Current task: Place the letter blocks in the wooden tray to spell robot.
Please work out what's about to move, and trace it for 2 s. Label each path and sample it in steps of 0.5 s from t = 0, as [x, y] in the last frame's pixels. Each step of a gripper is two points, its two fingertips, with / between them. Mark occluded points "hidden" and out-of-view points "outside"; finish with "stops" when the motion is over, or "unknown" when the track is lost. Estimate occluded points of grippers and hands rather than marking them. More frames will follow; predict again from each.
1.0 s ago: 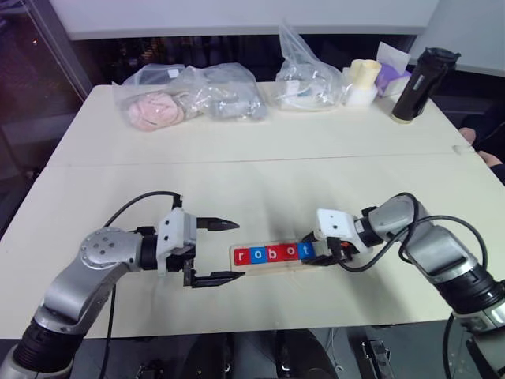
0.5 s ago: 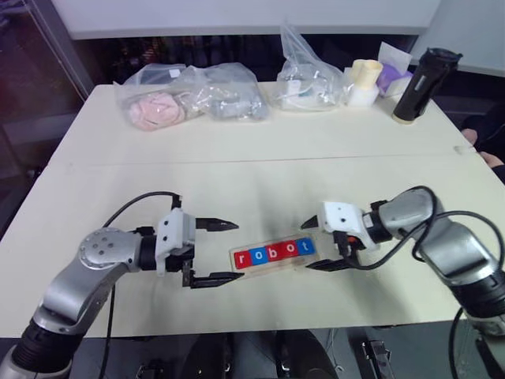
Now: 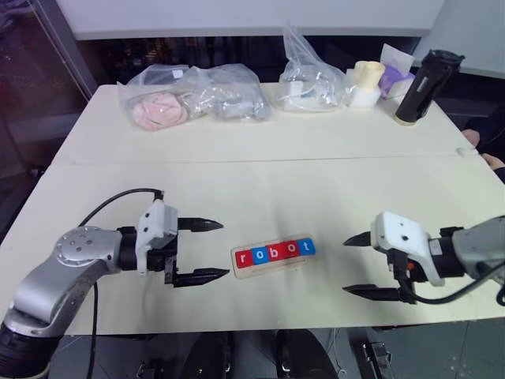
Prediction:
right gripper: [342, 243]/[342, 288] [334, 235]/[327, 274] [325, 227]/[312, 259] [329, 229]/[315, 261] [337, 235]/[326, 271]

